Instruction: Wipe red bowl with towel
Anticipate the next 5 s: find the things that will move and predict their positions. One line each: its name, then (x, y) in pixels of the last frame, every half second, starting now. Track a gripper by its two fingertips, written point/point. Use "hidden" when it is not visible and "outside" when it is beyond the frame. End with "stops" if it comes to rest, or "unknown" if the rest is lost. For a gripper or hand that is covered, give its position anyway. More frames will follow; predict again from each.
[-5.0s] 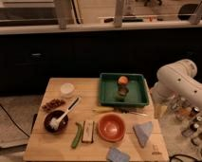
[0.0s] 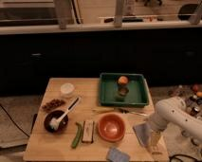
blue folded towel: (143, 133) (143, 133) (143, 133) (143, 133) (143, 133) (143, 133) (143, 133) (143, 132) (143, 130) (144, 128) (144, 126)
robot's right gripper: (153, 144)/(145, 122) (153, 144)/(145, 122) (153, 144)/(145, 122) (153, 144)/(145, 122) (153, 144)/(145, 122) (151, 144)/(143, 123) (150, 145)/(141, 124) (147, 140)/(143, 131) (146, 136)/(145, 134) (146, 131)/(145, 129) (146, 128)/(145, 127)

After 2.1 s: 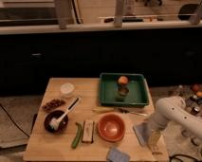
blue folded towel: (143, 133) (143, 133) (143, 133) (143, 132) (144, 130) (144, 127) (144, 126) (140, 126) (137, 126) (133, 125) (130, 125)
robot's right gripper: (153, 144)/(145, 122) (151, 145)/(142, 123) (150, 145)/(141, 126) (146, 138)/(143, 132) (146, 135)/(145, 133) (146, 130)/(145, 128) (146, 128)/(145, 127) (139, 125)/(138, 124) (133, 124)/(132, 122) (131, 123)/(130, 122) (129, 124)/(128, 123)

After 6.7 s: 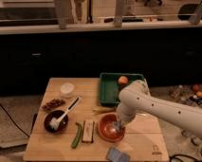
blue folded towel: (119, 125) (117, 122) (116, 120) (111, 120) (109, 121) (112, 125) (116, 129) (113, 124) (113, 125) (114, 127) (114, 130)
robot's right gripper: (121, 125)/(120, 124) (119, 123)/(118, 122) (119, 120)/(118, 119) (113, 120)/(112, 119) (106, 122)/(105, 122) (109, 130)/(108, 129) (118, 131)/(117, 130) (115, 123)/(114, 122) (108, 123)/(107, 123) (108, 134)/(107, 133) (117, 130)/(115, 130)

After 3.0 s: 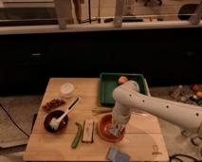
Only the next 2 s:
blue folded towel: (116, 129) (113, 124) (113, 125) (114, 127) (114, 130)
robot's right gripper: (118, 131)/(117, 130) (115, 123)/(114, 122) (108, 123)/(107, 123) (108, 134)/(107, 133) (117, 130)/(115, 130)

